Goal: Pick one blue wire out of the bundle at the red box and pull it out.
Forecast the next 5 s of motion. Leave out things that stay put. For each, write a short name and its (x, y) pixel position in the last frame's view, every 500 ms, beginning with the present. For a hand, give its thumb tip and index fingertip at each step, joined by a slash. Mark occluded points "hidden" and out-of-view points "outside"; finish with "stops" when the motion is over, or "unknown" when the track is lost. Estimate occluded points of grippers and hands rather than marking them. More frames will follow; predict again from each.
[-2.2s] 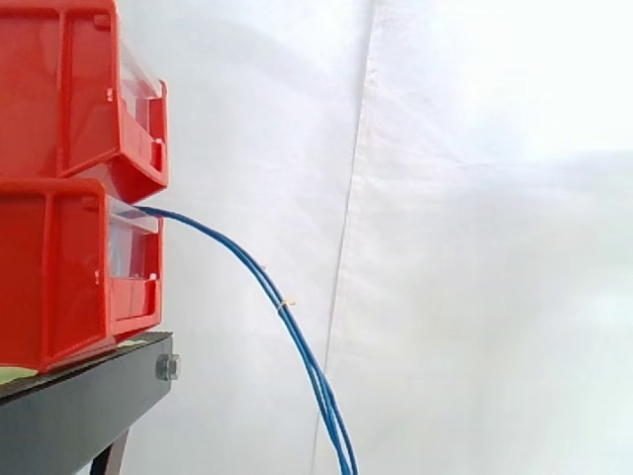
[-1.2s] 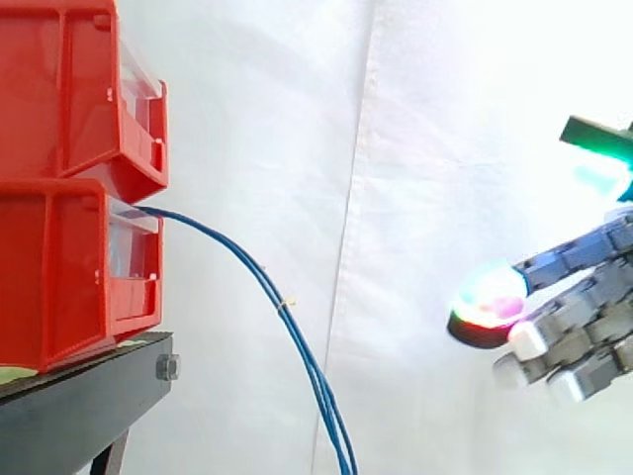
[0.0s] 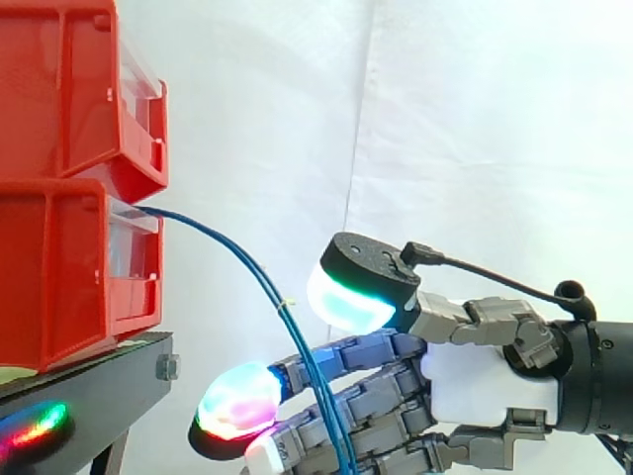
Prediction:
blue wire: (274, 295) (274, 295) (274, 295) (274, 295) (274, 295) (274, 295) (277, 295) (286, 296) (293, 297) (285, 298) (280, 297)
five-fingered robot hand: (331, 301)/(231, 400) (329, 290)/(234, 387) (323, 297)/(237, 372) (325, 304)/(241, 372) (334, 294)/(246, 365) (342, 284)/(251, 359) (341, 294)/(252, 354) (337, 297)/(260, 343) (331, 293)/(270, 335) (330, 268)/(266, 341) (325, 296)/(261, 372)

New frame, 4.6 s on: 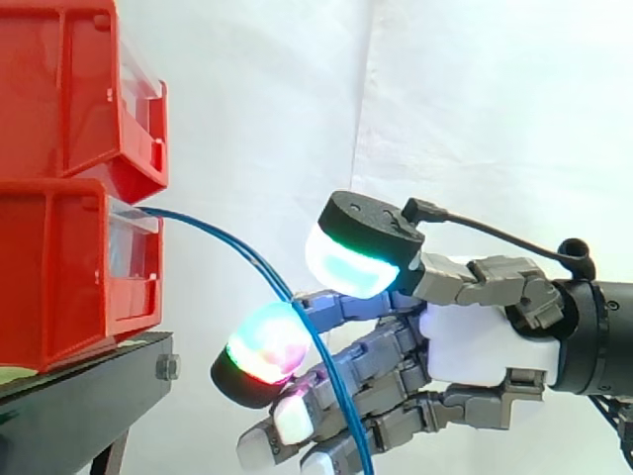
blue wire: (284, 298) (279, 297) (277, 297) (277, 296) (277, 296) (281, 296) (285, 298) (294, 302) (339, 283) (394, 258) (402, 250)
five-fingered robot hand: (330, 263)/(265, 342) (323, 304)/(259, 379) (320, 321)/(258, 393) (315, 308)/(256, 372) (310, 308)/(255, 358) (311, 311)/(262, 346) (316, 318)/(274, 345) (333, 329)/(293, 358) (383, 305)/(348, 333) (440, 273)/(411, 299) (451, 263)/(423, 289)

